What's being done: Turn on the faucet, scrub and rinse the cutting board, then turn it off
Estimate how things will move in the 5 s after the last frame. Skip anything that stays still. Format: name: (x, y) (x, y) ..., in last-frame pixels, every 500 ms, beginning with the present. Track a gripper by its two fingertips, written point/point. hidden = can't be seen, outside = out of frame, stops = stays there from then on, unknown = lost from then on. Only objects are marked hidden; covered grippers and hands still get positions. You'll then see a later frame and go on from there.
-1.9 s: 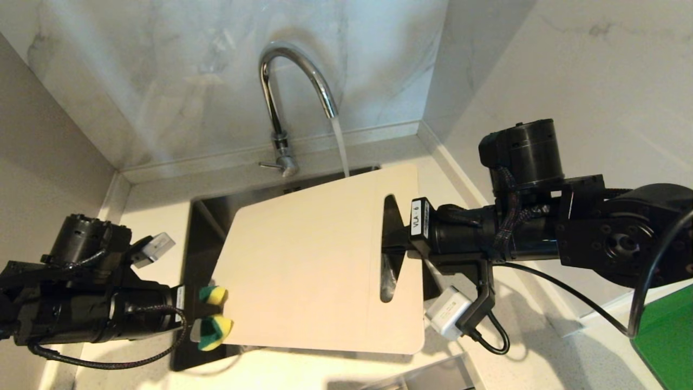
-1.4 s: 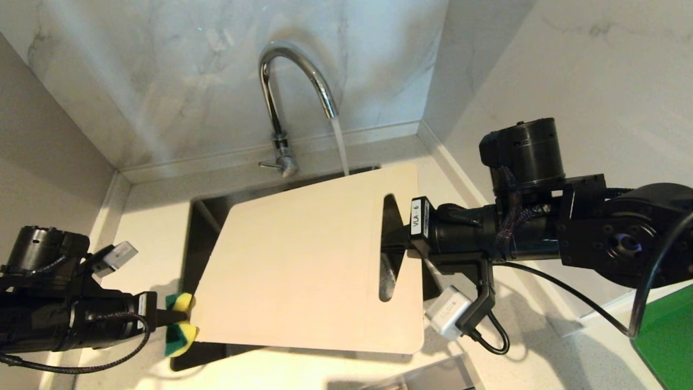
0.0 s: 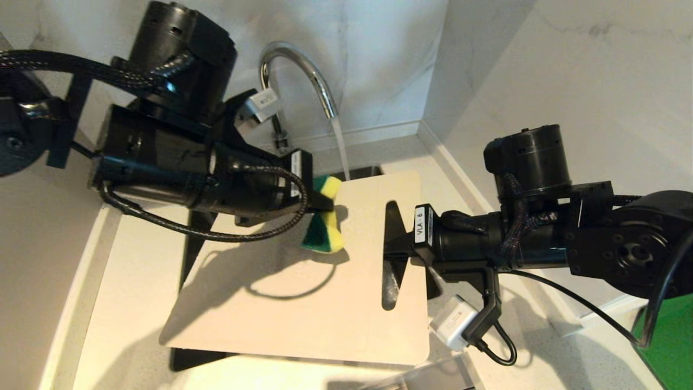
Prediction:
beige cutting board: (304, 271) (308, 275) (325, 275) (331, 275) (326, 275) (319, 275) (318, 278) (324, 280) (362, 236) (417, 177) (447, 167)
yellow and green sponge: (323, 215) (338, 240) (321, 262) (270, 281) (234, 274) (203, 259) (183, 237) (168, 213) (158, 221) (153, 225) (158, 228)
robot's left gripper: (326, 210)/(327, 209) (345, 237)/(346, 237) (320, 261)/(322, 261) (268, 283)/(269, 282) (213, 284)/(214, 284) (194, 270)/(195, 270) (183, 218)/(183, 217) (170, 211)/(171, 211) (161, 221)/(162, 220) (156, 224)/(157, 223) (161, 227)/(162, 226)
robot's right gripper: (378, 254)/(375, 251) (380, 259)/(377, 257) (384, 256)/(381, 253) (385, 254)/(383, 251) (386, 253)/(383, 250) (386, 254)/(383, 251) (390, 262)/(387, 259) (406, 265)/(403, 262) (448, 218)/(446, 213) (513, 175)/(513, 168) (529, 179)/(530, 172)

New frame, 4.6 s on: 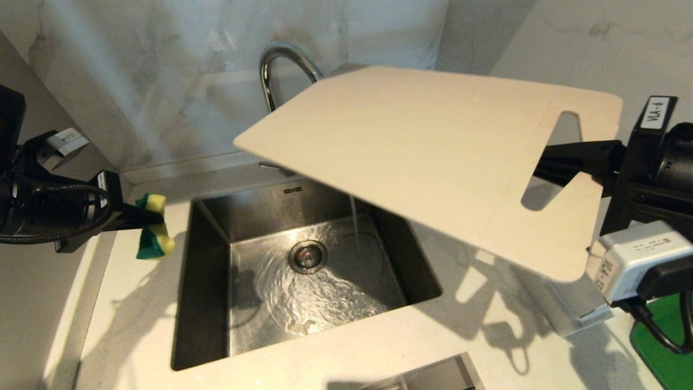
beige cutting board: (435, 155) (449, 169) (447, 169) (431, 161) (418, 153) (427, 119) (443, 98) (458, 82) (461, 145) (464, 208) (464, 253)
yellow and green sponge: (153, 225) (159, 229) (163, 230) (165, 228) (167, 226) (168, 222) (170, 223) (171, 224) (174, 226) (177, 228) (180, 232)
robot's left gripper: (156, 224)/(157, 223) (162, 228)/(163, 227) (167, 228)/(168, 228) (169, 229)/(170, 228) (170, 224)/(171, 224) (171, 221)/(172, 220) (174, 222)/(175, 222) (174, 223)/(175, 222) (174, 224)/(175, 223) (178, 227)/(179, 226) (182, 229)/(183, 229)
robot's right gripper: (523, 166)/(523, 159) (528, 184)/(528, 178) (523, 187)/(524, 180) (510, 183)/(510, 176) (490, 177)/(491, 170) (494, 149)/(495, 141) (515, 141)/(517, 132) (512, 123)/(514, 114) (505, 187)/(506, 180) (500, 253)/(501, 246) (503, 297)/(503, 291)

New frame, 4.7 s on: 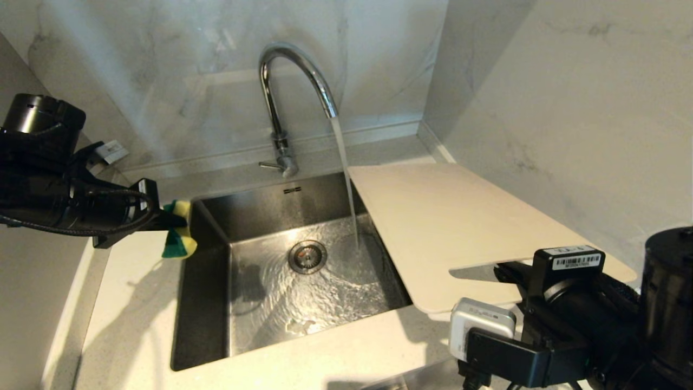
beige cutting board: (465, 229) (464, 265) (463, 302) (455, 306) (448, 309) (441, 313) (437, 314) (440, 315) (440, 311) stops
yellow and green sponge: (178, 229) (182, 233) (186, 238) (187, 235) (194, 231) (198, 231) (200, 231) (201, 228) (201, 226) (199, 223) (194, 220)
robot's left gripper: (180, 227)/(181, 226) (183, 231)/(184, 230) (188, 236)/(189, 236) (188, 234)/(189, 234) (196, 228)/(197, 228) (199, 229)/(200, 229) (202, 230)/(203, 229) (203, 226)/(204, 225) (203, 225)/(204, 225) (201, 221)/(202, 220) (196, 219)/(197, 218)
robot's right gripper: (500, 269)/(501, 262) (504, 315)/(504, 309) (512, 362)/(511, 355) outside/(494, 380) outside outside outside outside outside outside outside/(467, 386)

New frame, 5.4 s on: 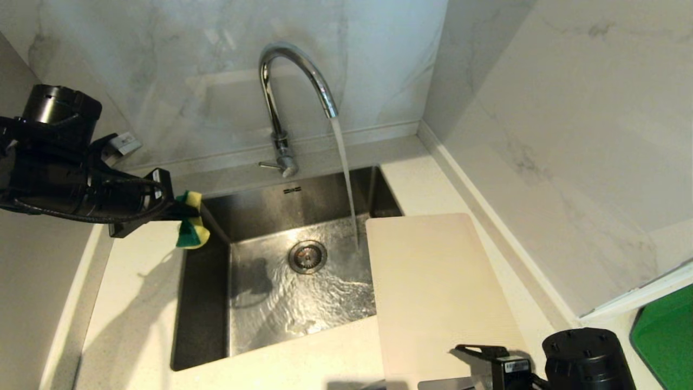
robot's right gripper: outside/(461, 353) (435, 343)/(453, 274) (428, 279)/(444, 248) (448, 212)/(449, 212) (494, 152)/(495, 152) (538, 73)/(539, 72) (601, 32)/(602, 31) (643, 100)/(644, 100) (677, 220)/(679, 220) (682, 336)/(683, 336) outside

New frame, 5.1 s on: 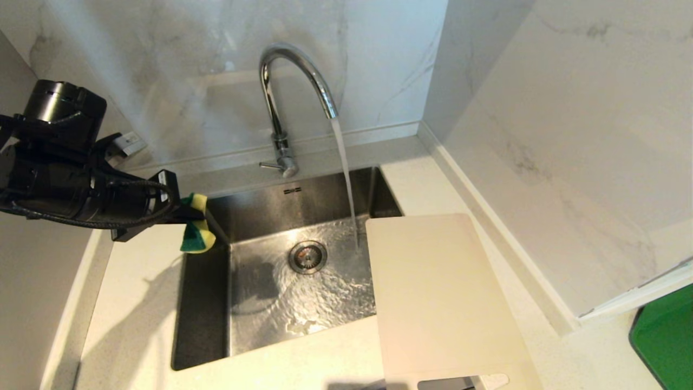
yellow and green sponge: (196, 223) (199, 223) (200, 225) (199, 229) (168, 241) (130, 294) (115, 323) (111, 340) (117, 340) stops
robot's left gripper: (197, 221)/(198, 220) (199, 223)/(200, 222) (201, 223)/(202, 222) (201, 224)/(202, 223) (173, 239)/(175, 238) (134, 292)/(136, 291) (110, 327)/(112, 327) (103, 341)/(121, 335) (86, 337)/(129, 322) (121, 279)/(146, 266) (195, 208)/(196, 208)

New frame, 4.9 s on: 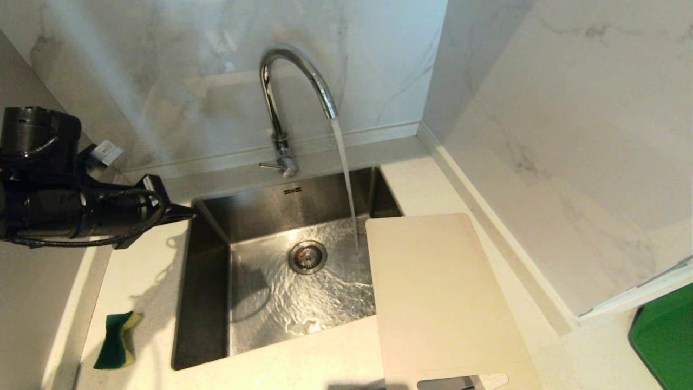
robot's left gripper: (188, 217)/(189, 216) (228, 166)/(229, 165) (261, 147)/(261, 146) (281, 152)/(281, 152) (285, 163)/(285, 162) (282, 163)/(283, 162) (284, 161)/(284, 160) (284, 163)/(284, 163) (278, 164)/(278, 164) (271, 162)/(271, 161) (266, 160)/(266, 160)

